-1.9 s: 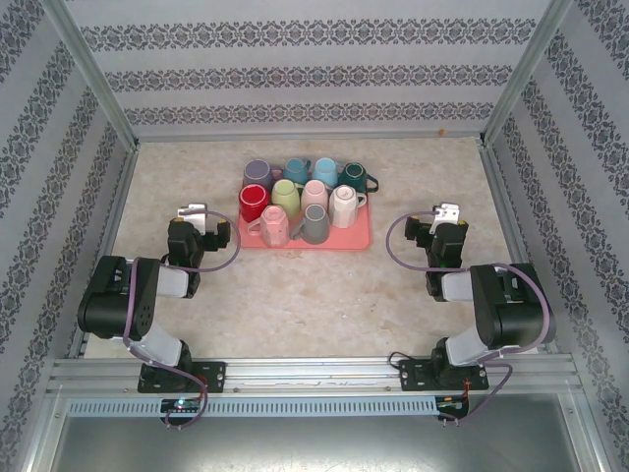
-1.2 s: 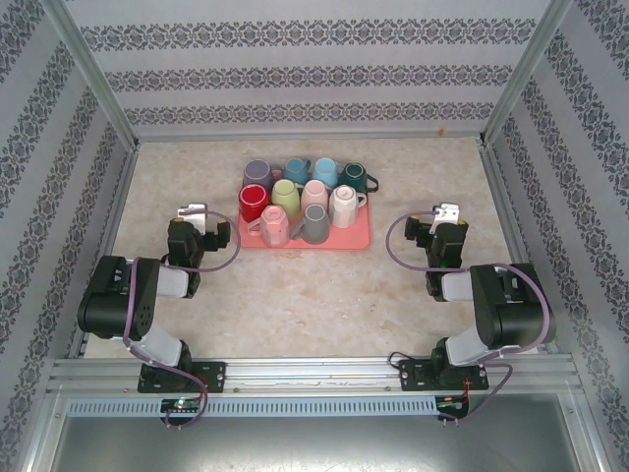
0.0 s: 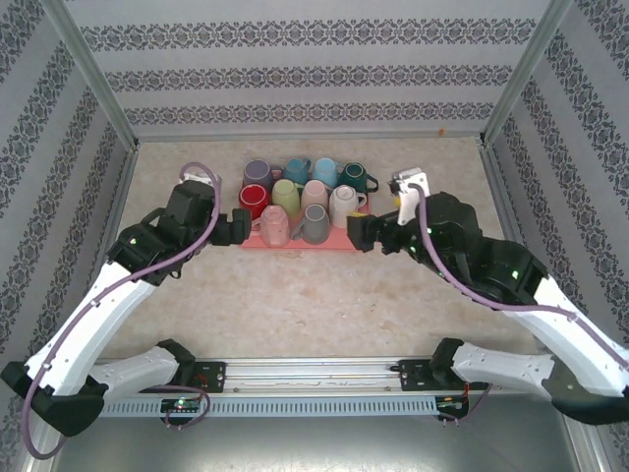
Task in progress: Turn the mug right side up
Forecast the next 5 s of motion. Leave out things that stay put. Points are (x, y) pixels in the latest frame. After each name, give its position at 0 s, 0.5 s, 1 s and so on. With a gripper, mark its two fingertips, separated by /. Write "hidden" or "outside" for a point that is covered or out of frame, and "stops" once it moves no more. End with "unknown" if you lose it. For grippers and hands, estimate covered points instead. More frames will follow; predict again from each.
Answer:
gray mug: (314, 224) (314, 224) (314, 224) (314, 224) (314, 224) (316, 225) (319, 222) (333, 208) (323, 179) (320, 176) (321, 172)
robot's left gripper: (199, 214)/(241, 216) (213, 243)/(252, 243) (208, 264)/(245, 258) (207, 271)/(242, 263) (203, 272)/(238, 263) (200, 275)/(235, 265) (201, 274)/(234, 264) (253, 248)/(275, 238) (303, 204)/(301, 188) (312, 194)/(304, 181) (314, 190)/(310, 183)
robot's right gripper: (353, 214)/(393, 202) (349, 229)/(385, 231) (315, 202)/(347, 213) (308, 204)/(334, 219) (304, 209)/(327, 224) (307, 214)/(329, 227) (310, 216)/(328, 225) (333, 195)/(351, 207) (330, 176)/(347, 185) (328, 181)/(342, 189) (327, 177)/(341, 185)

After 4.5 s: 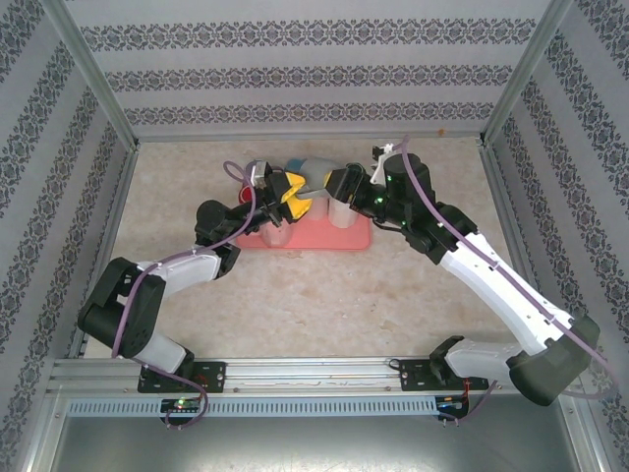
gray mug: (319, 176) (321, 172) (323, 170) (303, 200) (258, 236) (232, 255) (234, 258) stops
robot's left gripper: (312, 194)/(304, 180) (314, 190)/(309, 183) (314, 189)/(312, 185) (306, 210)/(307, 208) (243, 251)/(248, 251) (227, 274)/(233, 274) (234, 273)/(239, 274) (236, 273)/(245, 274) (229, 275)/(247, 277) (234, 279)/(254, 281) (225, 270)/(251, 271)
robot's right gripper: (328, 181)/(342, 189) (327, 177)/(341, 185) (329, 182)/(343, 188) (342, 193)/(367, 197) (348, 208)/(377, 206) (346, 214)/(376, 211) (342, 216)/(372, 214) (340, 217)/(370, 214) (340, 220)/(370, 217) (342, 221)/(373, 219) (350, 220)/(384, 217)

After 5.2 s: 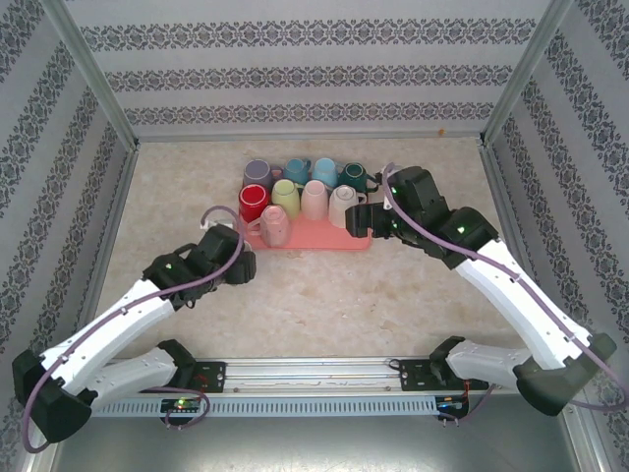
white mug: (345, 206) (345, 206) (345, 206) (345, 206) (345, 206) (350, 212) (335, 194) (329, 190) (323, 187) stops
robot's left gripper: (220, 261)/(248, 262) (221, 248)/(254, 248) (219, 248)/(251, 247) (220, 251)/(251, 251) (218, 250)/(249, 253) (217, 250)/(248, 253) (266, 234)/(289, 238) (296, 202)/(306, 208) (302, 200)/(305, 212) (304, 195)/(307, 206) (311, 197)/(312, 202)
robot's right gripper: (352, 216)/(387, 212) (331, 212)/(364, 202) (327, 205)/(357, 190) (329, 202)/(358, 188) (333, 203)/(355, 193) (342, 202)/(361, 201) (351, 179)/(361, 196) (345, 162)/(348, 185) (339, 164)/(341, 188) (337, 168)/(339, 193) (339, 169)/(340, 194)

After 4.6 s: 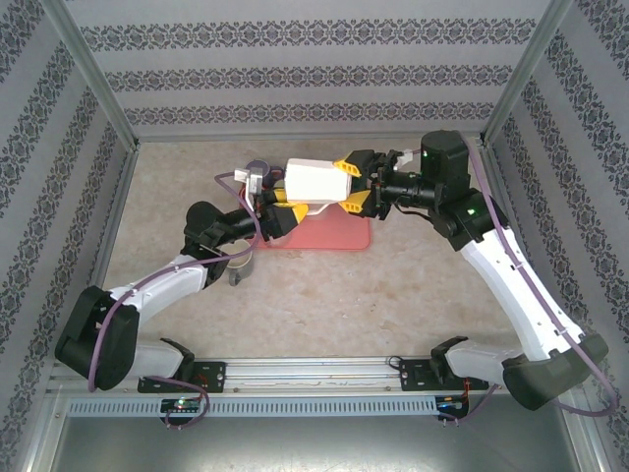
white mug: (317, 184) (321, 183) (322, 183) (310, 202) (301, 250) hidden hidden hidden hidden hidden (269, 257)
robot's left gripper: (304, 195)/(307, 206) (311, 197)/(312, 202) (312, 202)/(312, 203) (292, 212)/(294, 213) (276, 272)/(280, 273) (271, 274)/(275, 275) (265, 277)/(269, 278) (261, 276)/(264, 278) (257, 273)/(266, 275) (254, 268)/(267, 271) (242, 239)/(264, 241)
robot's right gripper: (337, 168)/(339, 193) (339, 169)/(340, 194) (346, 161)/(347, 199) (374, 178)/(388, 209) (372, 211)/(400, 224) (372, 221)/(403, 231) (374, 224)/(406, 234) (375, 225)/(407, 235) (375, 225)/(407, 235) (375, 225)/(408, 234) (358, 222)/(392, 224)

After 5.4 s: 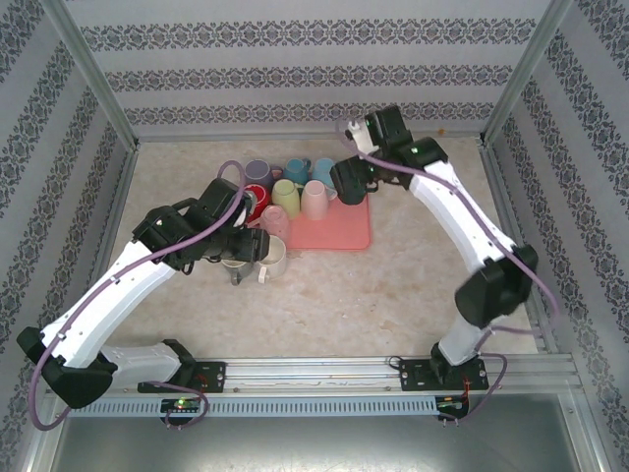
dark green mug: (355, 184) (355, 184) (355, 184) (354, 191) (350, 200) (346, 204) (346, 205) (346, 205) (352, 196) (349, 171) (340, 159)
robot's left gripper: (241, 242)/(263, 245) (237, 249)/(259, 252) (237, 254)/(258, 258) (238, 257)/(258, 261) (239, 260)/(259, 263) (237, 261)/(258, 264) (237, 261)/(257, 264) (236, 261)/(256, 265) (234, 260)/(255, 263) (270, 234)/(289, 234) (311, 206)/(318, 210)
robot's right gripper: (340, 176)/(373, 164) (328, 160)/(358, 154) (330, 166)/(359, 162) (334, 179)/(362, 175) (333, 198)/(362, 190) (335, 200)/(364, 188) (331, 203)/(358, 192) (334, 206)/(356, 197) (341, 198)/(364, 193) (349, 160)/(367, 172) (347, 139)/(348, 162)

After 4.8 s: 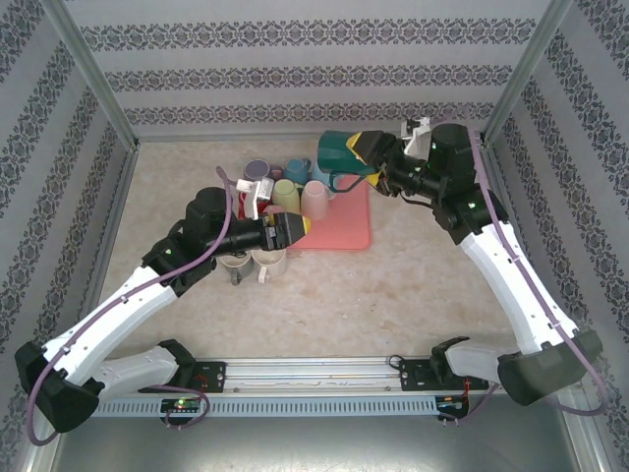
dark green mug: (343, 157) (336, 160) (332, 164) (331, 170) (324, 200) (318, 238) hidden hidden (306, 256) stops
robot's left gripper: (296, 223)/(310, 223) (312, 197)/(317, 204) (317, 187)/(321, 195) (322, 189)/(322, 190) (312, 207)/(314, 207) (312, 260)/(316, 261) (308, 263)/(312, 264) (301, 270)/(306, 270) (298, 269)/(306, 270) (295, 261)/(310, 263) (282, 241)/(300, 243)
robot's right gripper: (350, 145)/(359, 164) (345, 139)/(343, 164) (339, 152)/(335, 176) (343, 155)/(339, 177) (392, 168)/(397, 198) (393, 204)/(418, 225) (392, 214)/(420, 229) (389, 217)/(418, 231) (388, 219)/(418, 232) (386, 220)/(417, 231) (362, 221)/(399, 221)

